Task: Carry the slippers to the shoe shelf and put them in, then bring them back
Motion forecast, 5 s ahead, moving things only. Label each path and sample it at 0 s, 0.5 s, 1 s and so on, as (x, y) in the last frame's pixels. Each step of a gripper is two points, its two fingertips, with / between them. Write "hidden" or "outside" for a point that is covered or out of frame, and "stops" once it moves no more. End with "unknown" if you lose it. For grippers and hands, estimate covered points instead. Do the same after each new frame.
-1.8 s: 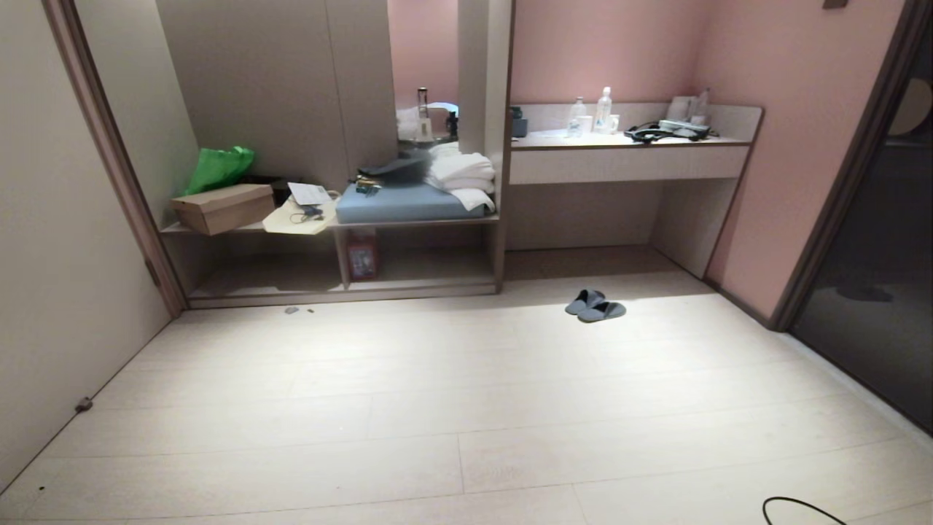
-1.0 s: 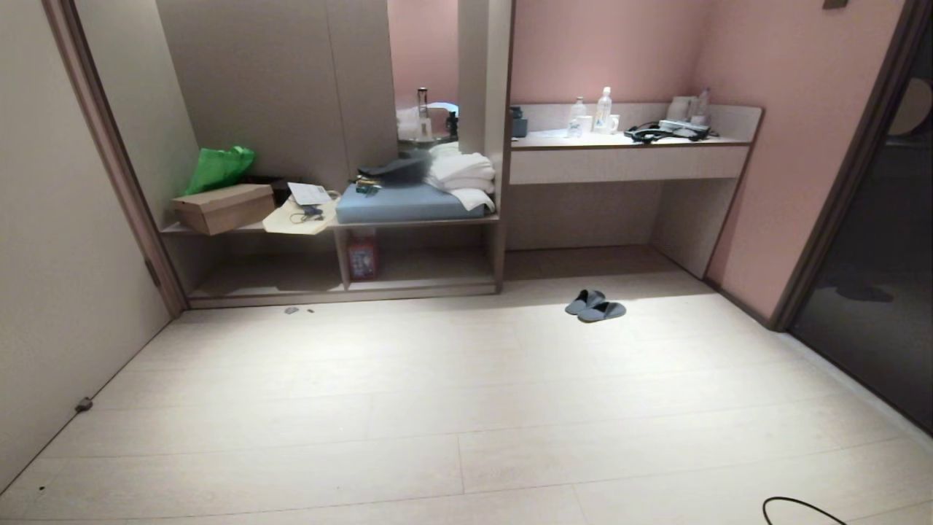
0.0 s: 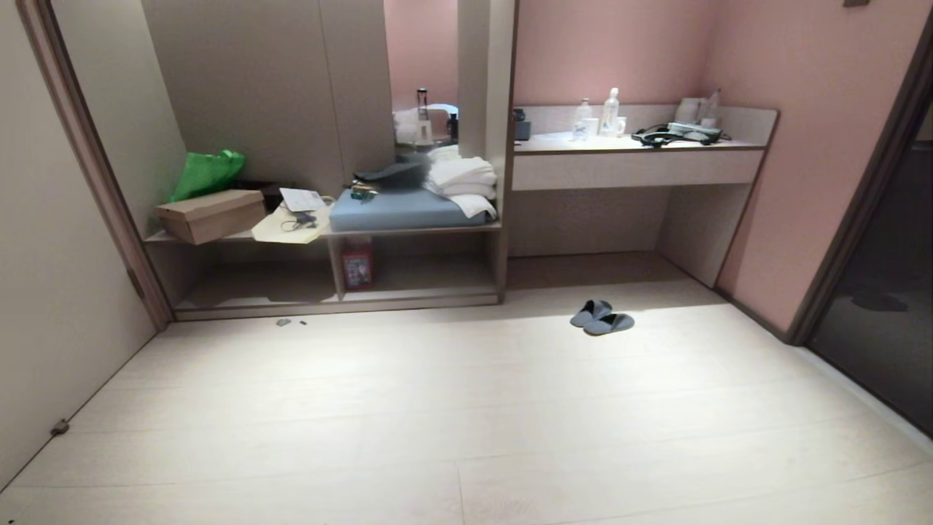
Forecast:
grey slipper: (590, 314) (598, 325) (606, 339) (615, 353) (626, 371) (638, 390) (650, 410) (663, 435) (679, 462) (659, 458) (617, 441)
grey slipper: (609, 324) (618, 338) (628, 353) (638, 369) (651, 388) (666, 410) (680, 432) (698, 459) (717, 490) (696, 484) (651, 461)

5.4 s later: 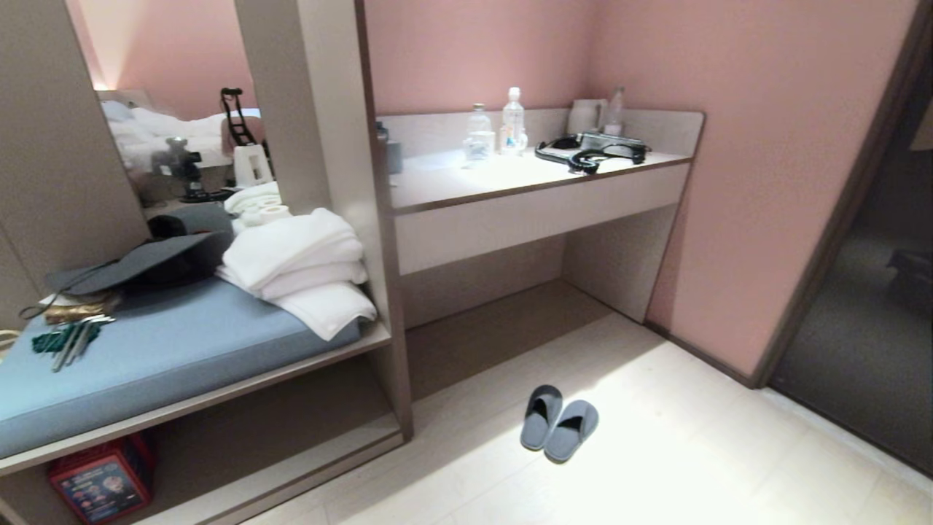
grey slipper: (541, 417) (456, 410) (387, 420) (383, 420) (380, 431) (377, 450) (374, 462) (373, 448) (373, 424) (371, 399) (368, 376)
grey slipper: (571, 430) (485, 417) (417, 421) (414, 420) (412, 432) (410, 451) (408, 463) (408, 448) (408, 424) (406, 401) (405, 377)

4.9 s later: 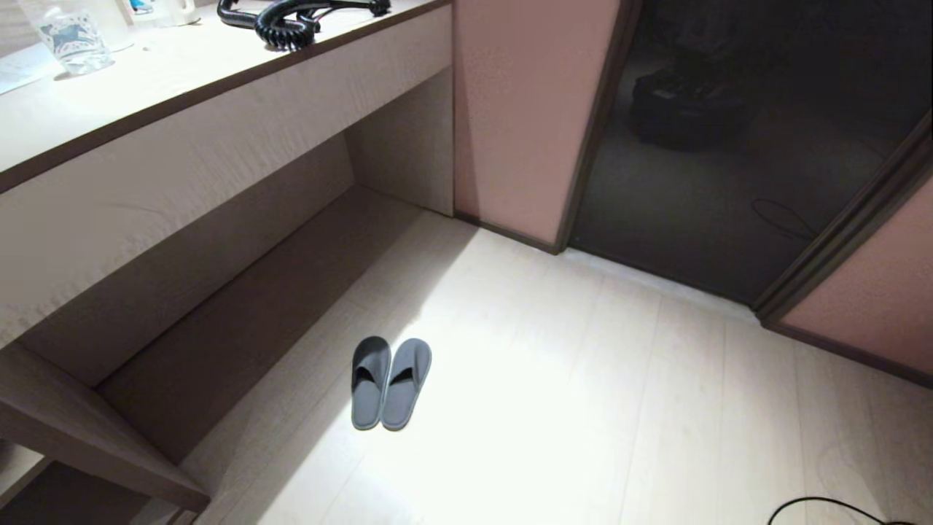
grey slipper: (369, 382) (366, 360) (363, 337) (359, 314) (351, 292) (345, 267) (333, 241) (320, 214) (305, 185) (286, 155) (277, 141)
grey slipper: (405, 384) (404, 360) (402, 338) (400, 315) (397, 293) (392, 270) (387, 244) (381, 217) (373, 187) (363, 158) (359, 144)

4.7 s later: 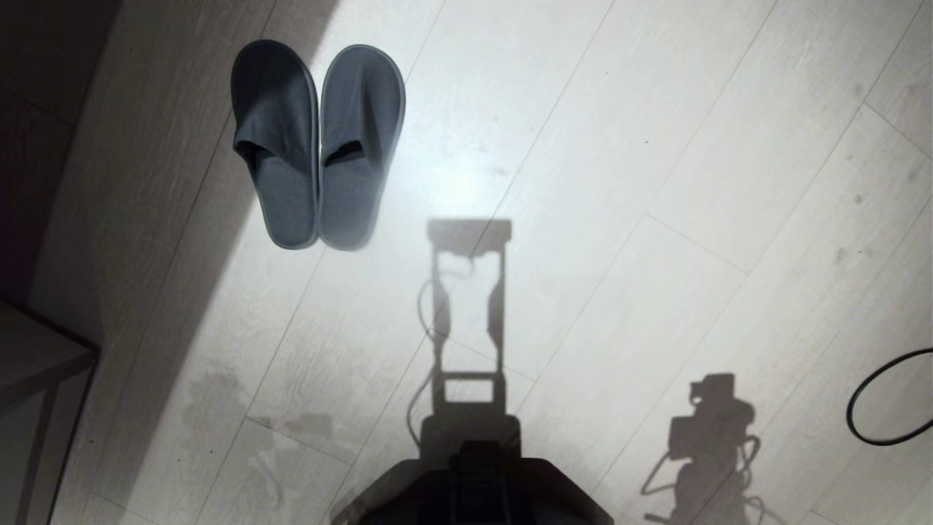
robot's left gripper: outside outside outside outside/(2, 474) (169, 314)/(172, 316) (261, 242)/(264, 242) (291, 257)/(330, 266) (321, 259)/(376, 274) (355, 217)/(411, 243) (352, 188)/(410, 230) (315, 170)/(382, 207)

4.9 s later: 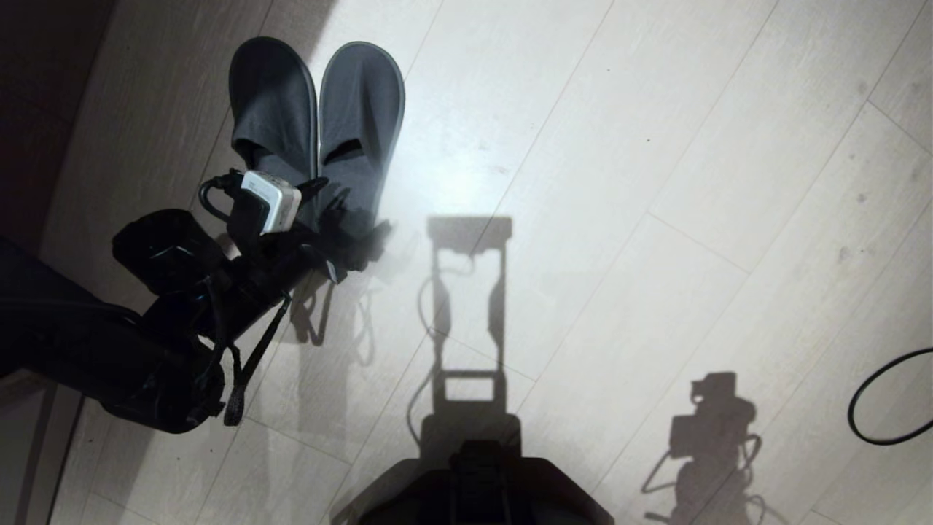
grey slipper: (277, 141) (277, 141) (277, 141) (277, 141) (277, 141) (277, 141) (277, 141) (280, 141) (285, 140) (275, 130) (249, 108)
grey slipper: (359, 144) (359, 144) (359, 144) (359, 144) (359, 144) (359, 144) (359, 144) (361, 144) (362, 145) (355, 136) (339, 114)
robot's left gripper: (327, 177)/(390, 220) (297, 162)/(367, 191) (284, 165)/(355, 194) (279, 159)/(351, 184) (283, 154)/(354, 177) (283, 147)/(355, 162) (287, 144)/(358, 155) (281, 137)/(352, 139) (304, 138)/(345, 139) (323, 139)/(326, 139) (300, 101)/(303, 101)

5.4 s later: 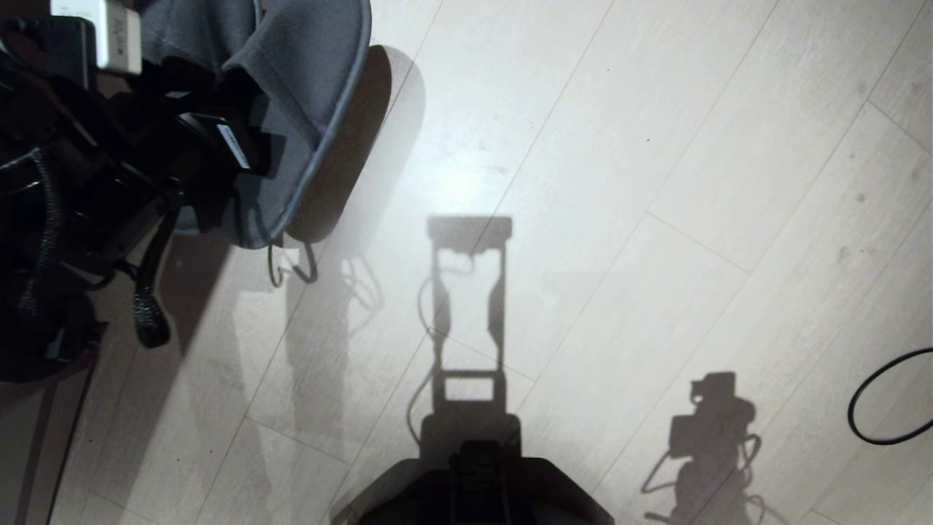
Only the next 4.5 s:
grey slipper: (194, 80) (63, 106) (17, 160) (9, 270) (15, 354) (29, 426) (35, 457) (37, 465) stops
grey slipper: (294, 96) (191, 124) (99, 233) (88, 356) (109, 419) (144, 451) (152, 469) (155, 475) stops
robot's left gripper: (243, 79)/(247, 79) (135, 90)/(140, 91) (3, 183)/(9, 184) outside (22, 503)/(28, 505) (34, 523)/outside outside outside stops

